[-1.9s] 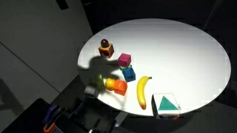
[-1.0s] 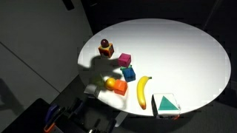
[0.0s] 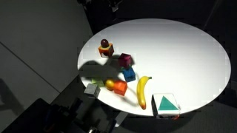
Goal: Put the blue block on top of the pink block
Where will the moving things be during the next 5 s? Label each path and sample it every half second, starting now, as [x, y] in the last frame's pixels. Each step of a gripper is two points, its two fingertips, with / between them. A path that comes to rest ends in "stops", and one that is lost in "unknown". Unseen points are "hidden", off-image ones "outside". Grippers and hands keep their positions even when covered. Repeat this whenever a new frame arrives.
gripper: [113, 20]/[93, 18] [121, 31]/[100, 27] [126, 41]/[105, 37] [134, 49]/[113, 47] [136, 51]/[115, 50] [136, 53]/[115, 51] [138, 58]/[118, 57] [140, 67]/[121, 66] [140, 71]/[121, 71] [138, 71]/[120, 72] [138, 72]/[121, 73]

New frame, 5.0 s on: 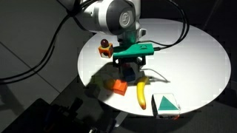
blue block: [129, 74] [129, 74] [129, 74] [130, 75] [132, 75] [133, 73] [134, 70] [136, 62] [132, 54] [125, 49] [123, 49]
gripper: [138, 72]/[121, 73] [138, 73]/[121, 75] [137, 75]/[122, 76] [135, 76]/[125, 77] [138, 77]/[127, 77] [139, 76]/[128, 76] [141, 73]/[129, 72] [143, 64]/[130, 64] [139, 55]/[127, 55] [131, 49]/[120, 49] [128, 49]/[117, 49]

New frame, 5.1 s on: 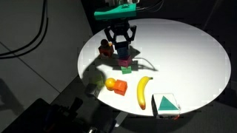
gripper: [128, 49]/[117, 49] [128, 51]/[118, 51] [129, 52]/[118, 52] [132, 50]/[115, 50] [132, 49]/[115, 49] [130, 48]/[113, 48] [124, 53]/[107, 50] [112, 61]/[94, 56] [102, 63]/[84, 58] [96, 60]/[77, 55] [96, 55]/[77, 51]

